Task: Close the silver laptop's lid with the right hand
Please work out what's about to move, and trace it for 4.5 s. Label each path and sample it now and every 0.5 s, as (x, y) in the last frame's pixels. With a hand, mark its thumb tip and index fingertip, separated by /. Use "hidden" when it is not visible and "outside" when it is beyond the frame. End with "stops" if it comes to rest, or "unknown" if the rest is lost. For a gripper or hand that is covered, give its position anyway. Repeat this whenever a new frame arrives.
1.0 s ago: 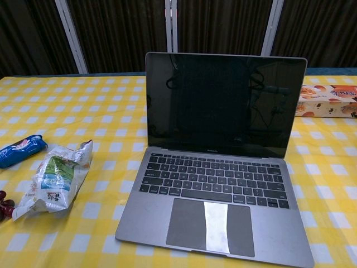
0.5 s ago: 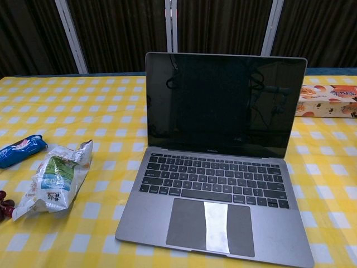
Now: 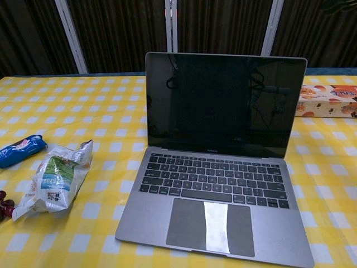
silver laptop: (218, 156) (218, 156) (218, 156) (216, 158) (215, 171) (214, 199) (213, 204) stops
five-fingered robot hand: outside (307, 29)/(266, 35) (294, 42)/(255, 54) (292, 47)/(251, 65) (295, 71)/(250, 93) (292, 123)/(249, 150) (290, 169)/(251, 192) (300, 167)/(257, 183) (308, 125)/(255, 138) outside

